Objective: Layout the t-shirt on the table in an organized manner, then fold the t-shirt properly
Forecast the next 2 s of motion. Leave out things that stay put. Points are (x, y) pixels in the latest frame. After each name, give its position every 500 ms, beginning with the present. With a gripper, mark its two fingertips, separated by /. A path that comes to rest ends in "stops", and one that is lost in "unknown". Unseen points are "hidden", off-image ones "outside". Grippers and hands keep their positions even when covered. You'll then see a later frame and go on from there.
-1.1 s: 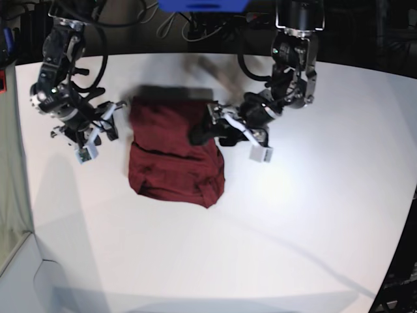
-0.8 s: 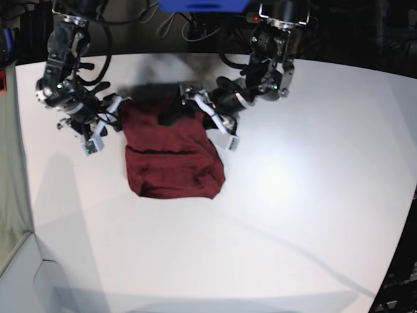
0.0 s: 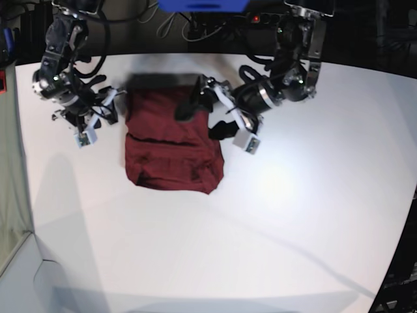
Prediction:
robot's left gripper: (209, 137)/(180, 118) (307, 120)/(284, 109) (302, 45)/(302, 45) (286, 10)/(286, 10) (261, 3)/(261, 3)
robot's right gripper: (117, 122)/(103, 127) (56, 103)/(41, 103) (35, 27)/(34, 26) (112, 15)/(111, 15) (141, 1)/(140, 1)

